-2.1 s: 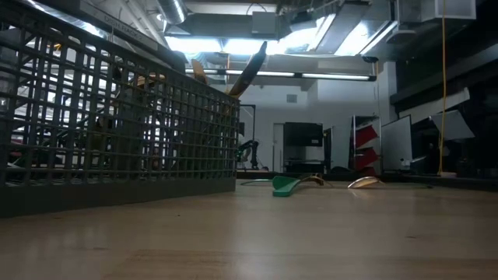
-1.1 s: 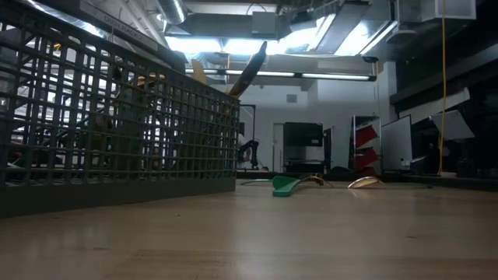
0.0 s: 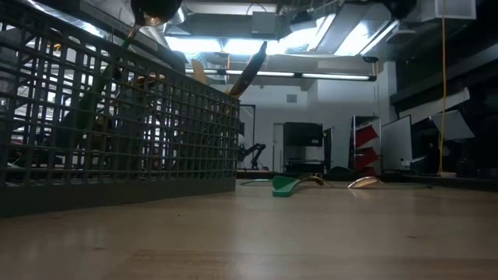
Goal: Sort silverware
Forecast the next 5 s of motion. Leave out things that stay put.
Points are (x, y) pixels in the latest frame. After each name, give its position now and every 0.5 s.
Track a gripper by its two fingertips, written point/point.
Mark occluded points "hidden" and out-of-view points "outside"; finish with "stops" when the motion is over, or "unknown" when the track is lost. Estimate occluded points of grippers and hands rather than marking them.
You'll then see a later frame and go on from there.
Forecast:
gold spoon with green handle: (114, 68) (114, 82) (115, 95) stops
gold spoon with green handle: hidden hidden hidden hidden hidden hidden hidden (475, 169) (386, 135) (354, 9) (156, 6)
robot's left gripper: (174, 11)/(176, 11) (174, 13)/(181, 12) (179, 10)/(185, 9) (183, 8)/(188, 6) (185, 6)/(191, 4) (185, 6)/(191, 4) (185, 6)/(191, 4) outside outside outside outside
robot's right gripper: outside (428, 64)/(419, 74) (483, 138)/(465, 141) outside/(496, 176) outside outside outside (484, 170)/(483, 170) (378, 101)/(378, 101) outside outside

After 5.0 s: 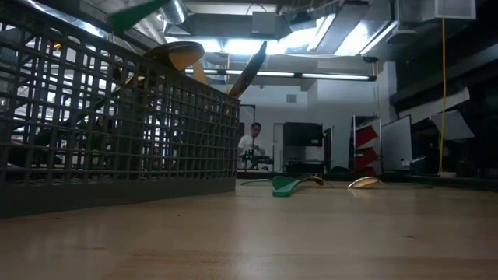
gold spoon with green handle: (156, 6) (139, 57) (111, 93) stops
robot's right gripper: outside (195, 6)/(195, 5) (198, 16)/(198, 9) (308, 18)/(306, 13) (481, 133)/(465, 127) outside outside outside outside outside outside

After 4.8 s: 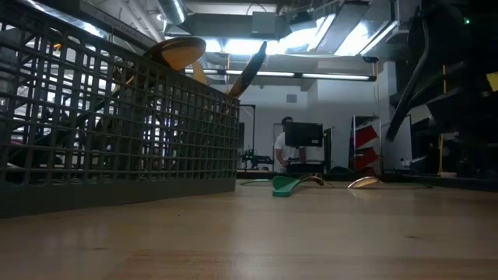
gold fork with green handle: hidden hidden hidden hidden (377, 154) hidden (196, 53) (164, 87) (140, 113) stops
robot's left gripper: outside outside outside outside outside outside outside outside outside (207, 6)/(213, 4) (261, 20)/(265, 15)
robot's right gripper: outside outside outside outside (353, 74)/(351, 75) outside outside (217, 32)/(218, 31) (235, 26)/(237, 19) (307, 9)/(306, 6) (353, 33)/(350, 35)

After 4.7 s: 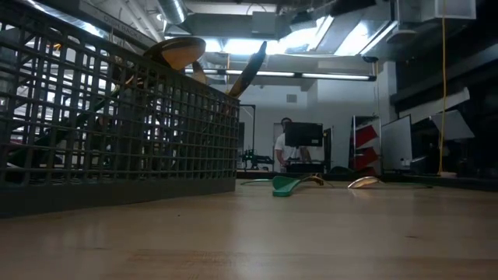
gold spoon with green handle: (386, 184) (386, 184) (386, 184) (386, 184) (385, 183) (382, 183) (383, 179) (375, 152) (348, 94) (290, 43) (253, 34)
robot's left gripper: (241, 3)/outside (262, 34)/(265, 29) (259, 50)/(262, 44) (253, 55)/(254, 50) (244, 58)/(244, 52) (227, 61)/(226, 55) (190, 57)/(189, 49) (186, 51)/(183, 44) (195, 41)/(192, 35) (199, 7)/(196, 1) (207, 1)/outside
robot's right gripper: (328, 16)/(328, 13) (349, 45)/(343, 48) (367, 116)/(361, 114) (383, 165)/(380, 164) (377, 181)/(374, 178) (374, 189)/(370, 186) (369, 189)/(368, 189) (370, 162)/(370, 162) (340, 98)/(340, 98) (282, 36)/(282, 36) (243, 24)/(243, 24)

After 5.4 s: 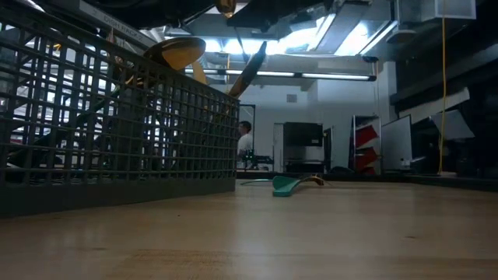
gold spoon with green handle: (236, 31) (234, 30) (234, 28) hidden hidden hidden hidden (124, 87) stops
robot's left gripper: (216, 2)/(217, 0) outside outside outside outside outside outside outside outside outside outside
robot's right gripper: (228, 22)/(228, 22) (226, 21)/(226, 21) (226, 20)/(226, 22) (248, 19)/(249, 22) (290, 43)/(290, 45) (295, 52)/(294, 55) (302, 51)/(300, 56) (323, 94)/(319, 100) (325, 116)/(318, 121) (319, 135)/(308, 131) (322, 144)/(310, 140)

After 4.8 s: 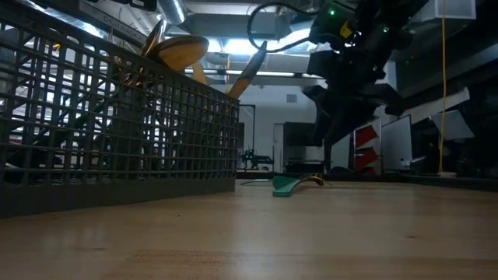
gold knife with green handle: (296, 181) (296, 181) (296, 181) (296, 181) (296, 181) (296, 181) (297, 181) (298, 181) (296, 172) (294, 148) (294, 114)
gold fork with green handle: (298, 185) (298, 185) (298, 185) (298, 185) (298, 185) (298, 185) (298, 185) (296, 183) (304, 183) (319, 184) (319, 184)
robot's right gripper: (325, 145)/(314, 141) (297, 130)/(291, 125) (320, 129)/(308, 125) (318, 170)/(306, 163) (304, 179)/(293, 171) (303, 181)/(292, 174) (304, 195)/(293, 188) (299, 193)/(297, 191) (304, 181)/(302, 180) (300, 149)/(298, 148) (310, 103)/(308, 102)

